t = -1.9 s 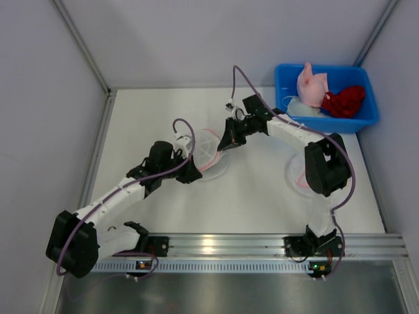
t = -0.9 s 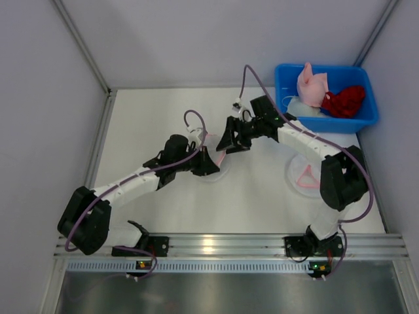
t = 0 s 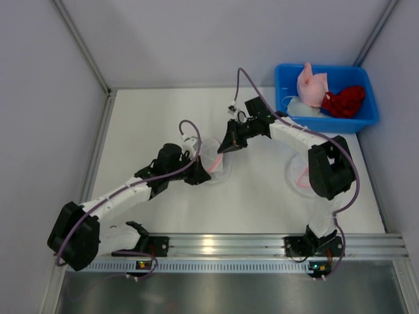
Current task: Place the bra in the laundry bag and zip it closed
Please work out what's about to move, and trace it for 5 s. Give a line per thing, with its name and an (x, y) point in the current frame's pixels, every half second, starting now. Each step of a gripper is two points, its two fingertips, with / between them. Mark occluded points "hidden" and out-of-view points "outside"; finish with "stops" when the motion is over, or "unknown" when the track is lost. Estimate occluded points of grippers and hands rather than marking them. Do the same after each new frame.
robot's left gripper: (210, 177)/(210, 177) (204, 180)/(204, 180) (212, 172)/(213, 172) (218, 166)/(218, 166) (212, 171)/(212, 171) (198, 177)/(198, 177) (206, 173)/(206, 173) (221, 168)/(221, 168) (220, 166)/(220, 166) (206, 175)/(206, 175) (204, 176)/(204, 176)
robot's right gripper: (219, 152)/(219, 152) (215, 142)/(217, 142) (219, 137)/(232, 139) (217, 160)/(225, 162) (220, 157)/(220, 157) (221, 146)/(221, 146) (219, 141)/(228, 143) (216, 154)/(223, 157) (216, 154)/(216, 154) (221, 148)/(221, 148) (224, 141)/(231, 144)

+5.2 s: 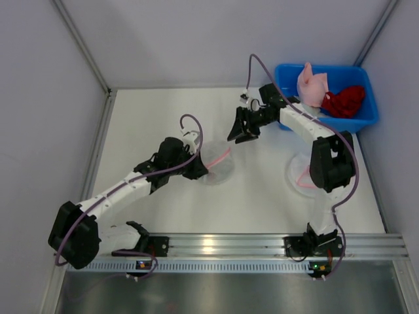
white mesh laundry bag with pink zipper: (216, 163) (214, 164) (210, 162) (199, 155) (182, 146) (164, 128) (146, 105) (143, 102) stops
white mesh laundry bag with pink zipper: (318, 175) (318, 175) (318, 175) (318, 175) (318, 175) (318, 175) (318, 175) (308, 173) (291, 171) (274, 169) (253, 160)
robot's left gripper: (207, 171)/(207, 171) (217, 169)/(217, 169) (212, 170)/(212, 170) (202, 169)/(202, 169) (171, 143)/(171, 143) (125, 105)/(125, 105) (120, 107)/(137, 106) (132, 109)/(152, 115) (139, 125)/(157, 131) (139, 126)/(157, 126) (142, 126)/(159, 126)
robot's right gripper: (228, 140)/(235, 143) (222, 158)/(228, 160) (225, 157)/(225, 157) (228, 147)/(237, 151) (246, 128)/(260, 130) (256, 137)/(270, 138) (267, 137)/(283, 136) (309, 174)/(324, 164) (310, 184)/(317, 178) (265, 179)/(269, 171) (239, 148)/(247, 141)

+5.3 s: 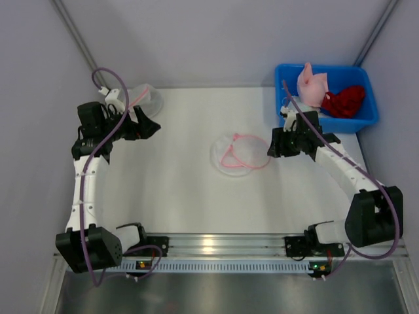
robot's left gripper: (143, 126)/(159, 125) (143, 127)/(159, 126) (142, 130)/(159, 128) (141, 131)/(158, 130) (141, 131)/(158, 131) (141, 131)/(158, 131) (143, 137)/(159, 136) (184, 145)/(197, 159) (257, 150)/(258, 169) (263, 155)/(263, 170) (263, 162)/(263, 164)
robot's right gripper: (268, 153)/(278, 151) (269, 158)/(274, 158) (267, 153)/(271, 153) (266, 152)/(270, 152) (270, 154)/(270, 154) (271, 141)/(271, 141) (229, 132)/(229, 132) (244, 117)/(260, 112) (295, 117)/(316, 119) (303, 126)/(323, 132) (305, 128)/(324, 135)

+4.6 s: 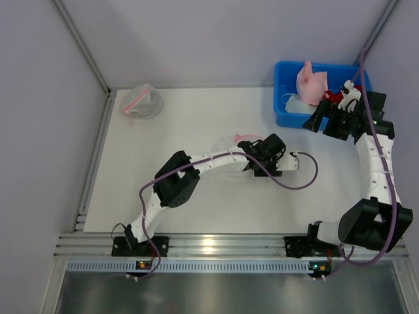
white mesh laundry bag with pink zipper: (242, 155) (241, 153) (241, 159) (238, 169) (230, 175) (224, 178) (222, 178) (221, 176) (220, 171) (215, 155) (212, 145)
robot's left gripper: (263, 156)/(263, 171) (263, 163)/(263, 163) (266, 144)/(266, 144) (210, 128)/(210, 128) (189, 148)/(193, 147) (173, 159)/(184, 158) (167, 174)/(178, 172) (174, 172)/(177, 172) (175, 155)/(175, 155) (170, 123)/(170, 123) (173, 143)/(173, 143)
robot's right gripper: (304, 126)/(323, 132) (305, 129)/(323, 135) (303, 131)/(321, 138) (294, 144)/(308, 150) (267, 166)/(276, 166) (257, 163)/(264, 162) (255, 168)/(263, 166) (254, 168)/(256, 168) (252, 156)/(252, 156) (248, 132)/(248, 132) (251, 157)/(251, 157)

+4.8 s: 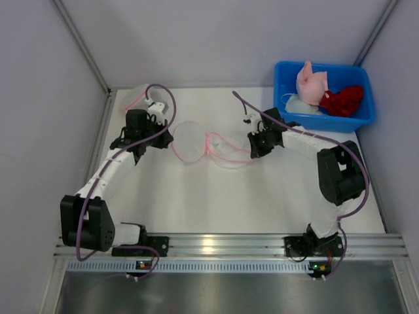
pink bra: (312, 85) (312, 85) (312, 85) (312, 85) (312, 85) (311, 86) (309, 86) (313, 80) (318, 82) (296, 129) (266, 157)
robot's left gripper: (172, 138)/(172, 138) (172, 138)/(174, 138) (156, 110)/(176, 113) (155, 108)/(175, 111) (160, 128)/(178, 129) (161, 133)/(179, 134) (160, 136)/(179, 136) (161, 133)/(179, 133) (156, 131)/(175, 134) stops
robot's right gripper: (252, 157)/(252, 156) (246, 153)/(248, 152) (256, 118)/(275, 114) (302, 84)/(323, 86) (302, 82)/(317, 87) (295, 76)/(309, 79) (296, 83)/(296, 83) (312, 51)/(312, 51) (316, 72)/(316, 72) (292, 118)/(292, 118) (263, 156)/(275, 142)

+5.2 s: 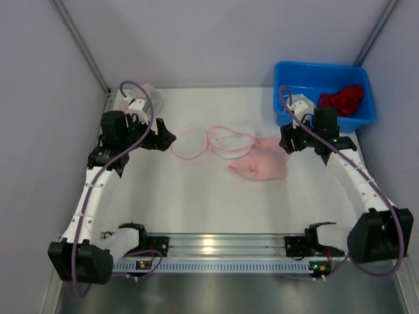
pink bra: (263, 160) (263, 160) (263, 160) (252, 160) (239, 160) (228, 165) (229, 191) (235, 192) stops
robot's left gripper: (155, 133)/(175, 137) (156, 136)/(175, 140) (156, 138)/(175, 142) (153, 138)/(173, 143) (149, 141)/(170, 144) (150, 148)/(169, 150) (164, 154)/(178, 158) (179, 171)/(191, 176) (178, 171)/(192, 175) (177, 173)/(191, 176) (185, 179)/(195, 180)
robot's right gripper: (280, 144)/(291, 137) (274, 136)/(283, 131) (263, 144)/(271, 139) (272, 143)/(272, 143) (248, 151)/(248, 151) (226, 150)/(226, 150) (278, 193)/(278, 193) (280, 188)/(280, 188) (259, 180)/(259, 180) (249, 190)/(240, 177) (264, 165)/(270, 152)

